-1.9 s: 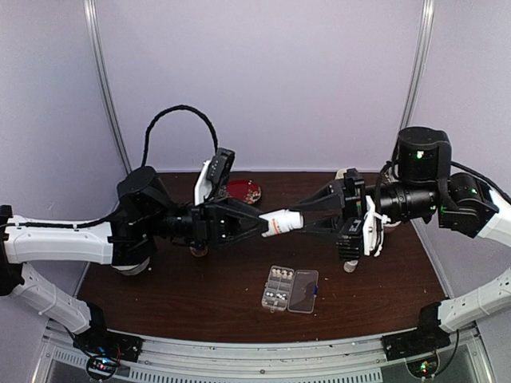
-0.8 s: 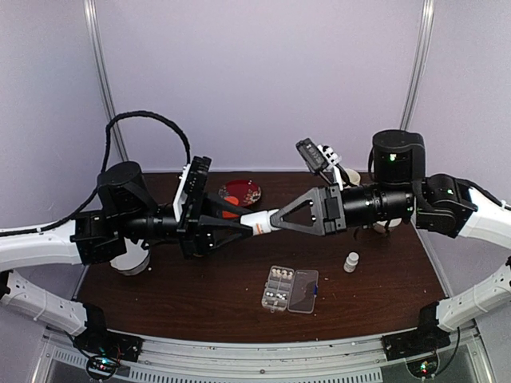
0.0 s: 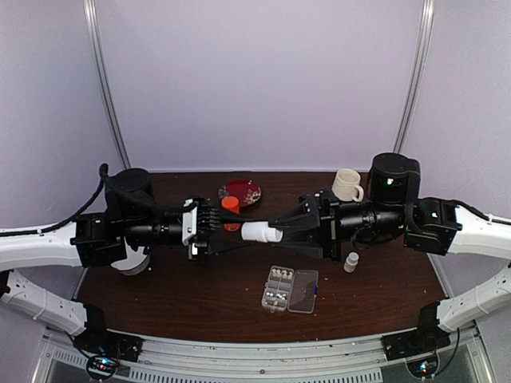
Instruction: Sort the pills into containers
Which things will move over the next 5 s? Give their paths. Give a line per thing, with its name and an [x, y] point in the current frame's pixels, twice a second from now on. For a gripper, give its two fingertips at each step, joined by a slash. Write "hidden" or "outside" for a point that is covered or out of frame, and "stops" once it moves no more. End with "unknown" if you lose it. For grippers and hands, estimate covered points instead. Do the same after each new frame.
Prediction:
small white pill bottle: [262, 232] [264, 232] [261, 229] [264, 235] [267, 240] [268, 242] [268, 244] [267, 248] [265, 252] [268, 259] [314, 235]
robot's left gripper: [255, 222]/[256, 240] [254, 233]/[257, 248] [250, 225]/[254, 238] [254, 231]/[256, 245] [259, 235]/[260, 249] [260, 238]/[261, 251] [260, 239]/[260, 252] [260, 241]/[260, 255] [259, 249]/[258, 262] [250, 224]/[256, 265] [215, 212]/[239, 240]
robot's right gripper: [268, 228]/[271, 244] [277, 210]/[288, 252] [320, 232]/[322, 199] [299, 261]/[287, 207] [292, 253]/[283, 221] [287, 251]/[279, 227] [284, 248]/[279, 232] [282, 252]/[279, 236] [274, 259]/[278, 250] [277, 261]/[282, 256] [320, 233]/[327, 230]

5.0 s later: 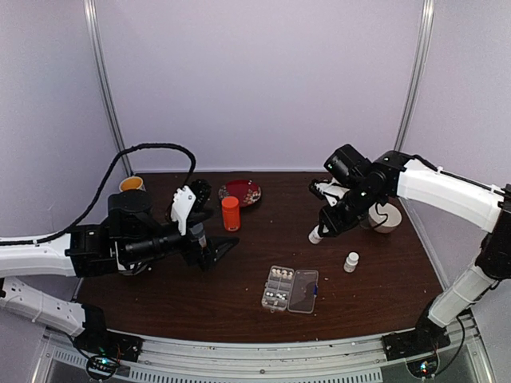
small white pill bottle: [318, 233] [334, 234] [333, 233] [331, 231] [331, 231] [331, 231] [331, 231] [331, 231] [331, 231] [331, 231] hidden
orange pill bottle: [231, 215] [231, 215] [231, 215] [231, 215] [231, 215] [231, 215] [230, 215] [236, 200] [249, 175] [267, 181] [270, 182]
orange bottle cap: [230, 203] [230, 203] [230, 203] [230, 203] [230, 203] hidden hidden hidden [236, 158] [247, 162] [246, 164]
robot's left gripper: [213, 212]/[237, 239] [205, 206]/[236, 224] [204, 192]/[235, 206] [217, 187]/[246, 198] [215, 198]/[242, 203] [218, 203]/[242, 208] [221, 203]/[239, 206] [222, 200]/[237, 204] [230, 157]/[246, 158] [247, 163]/[258, 160] [249, 165]/[257, 159]
robot's right gripper: [322, 233]/[329, 229] [336, 232]/[343, 230] [328, 232]/[349, 224] [331, 204]/[356, 197] [336, 191]/[364, 187] [336, 195]/[364, 191] [337, 193]/[365, 189] [333, 200]/[358, 195] [343, 185]/[356, 175] [311, 208]/[319, 173] [280, 209]/[294, 173]

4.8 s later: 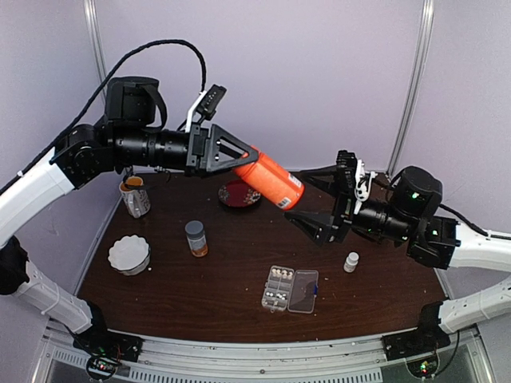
orange pill bottle: [270, 180] [271, 184] [269, 183] [265, 187] [268, 198] [273, 211] [269, 230] [263, 240] [262, 240] [267, 216] [273, 188]
orange bottle cap: [246, 162] [247, 167] [245, 167] [241, 175] [243, 187] [247, 200] [240, 221] [234, 233] [233, 235] [240, 208] [247, 178]
robot's left gripper: [248, 162]/[256, 157] [249, 171]/[258, 164] [247, 170]/[256, 164] [241, 180]/[251, 166] [238, 186]/[253, 160] [189, 149]/[195, 155] [226, 197]/[214, 259] [237, 211]/[225, 259] [240, 219]/[232, 250] [254, 201]/[251, 232] [244, 180]/[256, 175]
robot's right gripper: [286, 212]/[301, 174] [275, 207]/[285, 179] [273, 205]/[283, 180] [269, 207]/[281, 180] [270, 211]/[281, 184] [280, 227]/[286, 200] [283, 245]/[281, 223] [276, 253]/[272, 233] [275, 251]/[271, 232] [288, 240]/[287, 210] [278, 206]/[289, 178]

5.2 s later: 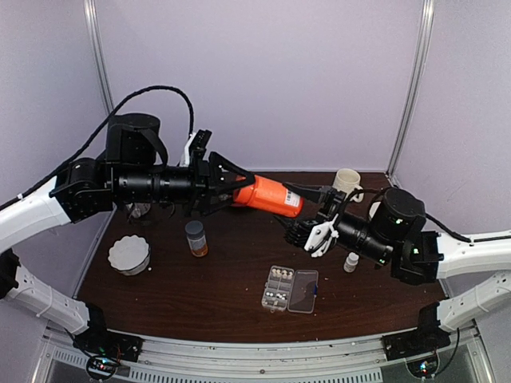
orange pill bottle: [270, 195] [277, 204] [284, 221] [276, 235] [269, 241] [268, 237] [273, 230] [279, 223] [289, 226] [306, 251] [313, 273]
orange bottle cap: [244, 188] [251, 198] [258, 213] [248, 228] [240, 234] [232, 225] [221, 201] [211, 176] [201, 164] [193, 177] [203, 192]
robot's left gripper: [242, 195]/[253, 179] [229, 189]/[245, 154] [189, 147]/[203, 168] [233, 196]/[224, 256] [242, 206]/[229, 262] [246, 212]/[235, 257] [246, 219]/[239, 250] [242, 189]/[249, 209] [193, 156]/[204, 151] [193, 176]/[207, 177] [204, 192]/[218, 197]
robot's right gripper: [276, 211]/[286, 185] [282, 223]/[291, 196] [292, 239]/[298, 210] [287, 251]/[287, 224] [281, 257]/[280, 231] [276, 257]/[275, 232] [278, 255]/[277, 228] [283, 224]/[288, 194] [296, 237]/[303, 211] [310, 267]/[318, 247] [315, 287]/[324, 272]

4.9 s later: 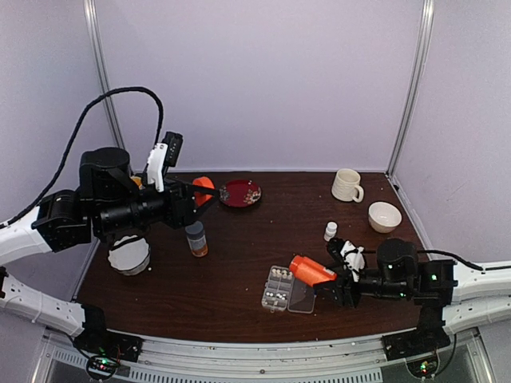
orange pill bottle: [313, 273] [309, 277] [305, 280] [302, 283] [303, 279] [303, 279] [303, 279] [302, 278] [298, 277] [294, 276] [291, 276]
orange bottle cap: [203, 191] [207, 199] [212, 206] [216, 212] [218, 214] stops
robot's left gripper: [202, 189]/[217, 193] [210, 203]/[225, 209] [210, 204]/[225, 211] [213, 208]/[228, 215] [215, 210]/[230, 217] stops
robot's right gripper: [315, 285]/[324, 270] [309, 295]/[319, 282] [305, 293]/[315, 279] [306, 293]/[316, 279] [305, 288]/[316, 274] [306, 288]/[317, 275] [305, 289]/[316, 275] [305, 287]/[316, 273] [303, 286]/[314, 272] [296, 285]/[308, 272] [295, 285]/[306, 271]

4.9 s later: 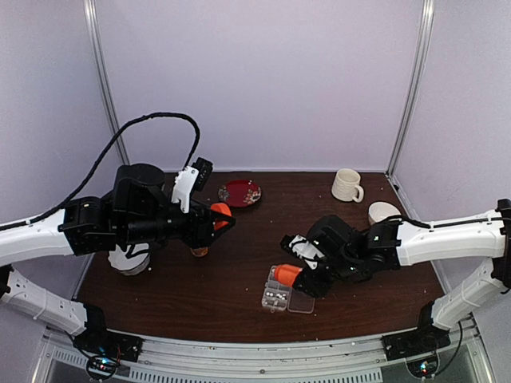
orange pill bottle: [291, 276] [290, 277] [290, 276] [293, 275] [296, 278] [297, 278] [296, 278] [296, 278] [295, 277] [305, 262] [317, 243]
robot's right gripper: [295, 285]/[306, 271] [294, 285]/[305, 272] [295, 284]/[306, 271] [293, 284]/[305, 271] [298, 286]/[310, 272] [301, 287]/[312, 274] [299, 286]/[310, 273] [295, 285]/[307, 272] [296, 285]/[307, 272] [300, 282]/[312, 270] [314, 266]/[324, 251]

